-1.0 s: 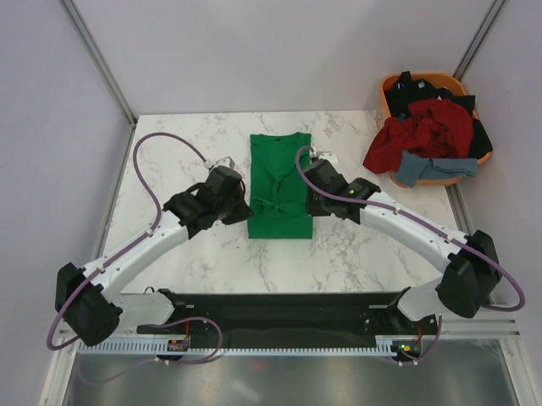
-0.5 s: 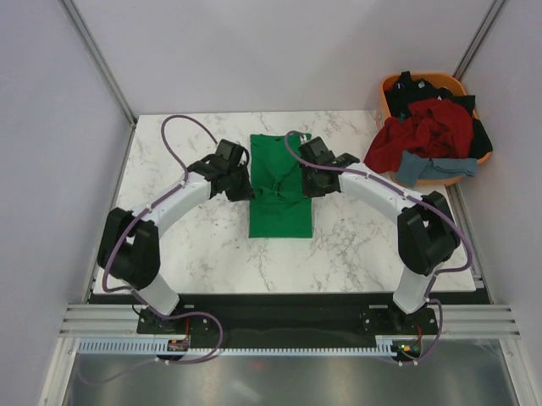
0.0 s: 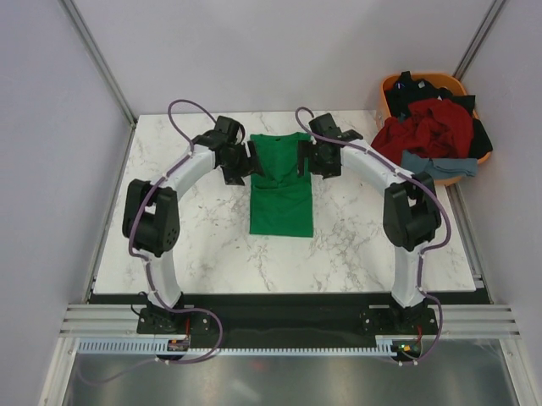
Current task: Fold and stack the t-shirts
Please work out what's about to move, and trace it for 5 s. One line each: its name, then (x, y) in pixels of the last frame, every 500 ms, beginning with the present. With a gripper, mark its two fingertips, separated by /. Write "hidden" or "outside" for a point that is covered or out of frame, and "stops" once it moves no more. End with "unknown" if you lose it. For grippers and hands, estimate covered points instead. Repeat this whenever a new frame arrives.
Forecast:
green t-shirt: (281, 185) (281, 185) (281, 186) (281, 187) (281, 188) (280, 201) (274, 218) (272, 219) (270, 216) (272, 210) (268, 205)
robot's left gripper: (246, 183)/(265, 176) (235, 225)/(253, 218) (240, 241)/(255, 235) (252, 237)/(256, 235) (255, 234)/(255, 234) (260, 247)/(260, 247) (250, 249)/(250, 249) (244, 226)/(245, 226) (238, 196)/(238, 196) (244, 190)/(244, 190) (229, 182)/(243, 173)
robot's right gripper: (299, 176)/(323, 177) (308, 226)/(329, 230) (305, 236)/(320, 240) (301, 233)/(308, 236) (306, 236)/(307, 236) (313, 247)/(313, 247) (318, 245)/(318, 245) (311, 213)/(311, 213) (306, 188)/(306, 188) (305, 181)/(305, 181) (296, 170)/(317, 174)

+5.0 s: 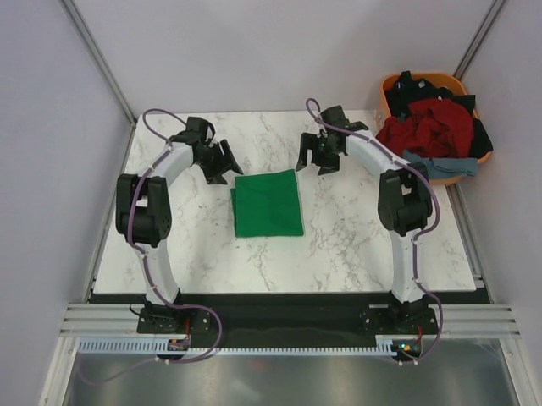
green t-shirt: (268, 205) (268, 205) (257, 192) (243, 175) (179, 138) (164, 125) (158, 129) stops
robot's left gripper: (228, 182)/(242, 173) (222, 202)/(238, 194) (241, 203)/(245, 201) (222, 164)/(222, 164) (156, 137)/(156, 137) (140, 114)/(141, 114) (120, 132)/(142, 123) (123, 139)/(143, 121) (173, 197)/(191, 180) (187, 220)/(207, 207) (210, 231)/(231, 224)
robot's right gripper: (298, 170)/(319, 173) (314, 213)/(338, 216) (319, 235)/(342, 238) (317, 242)/(339, 245) (312, 243)/(333, 244) (306, 241)/(325, 245) (305, 241)/(325, 244) (310, 242)/(332, 243) (324, 242)/(346, 245) (325, 244)/(347, 252) (321, 238)/(345, 246)

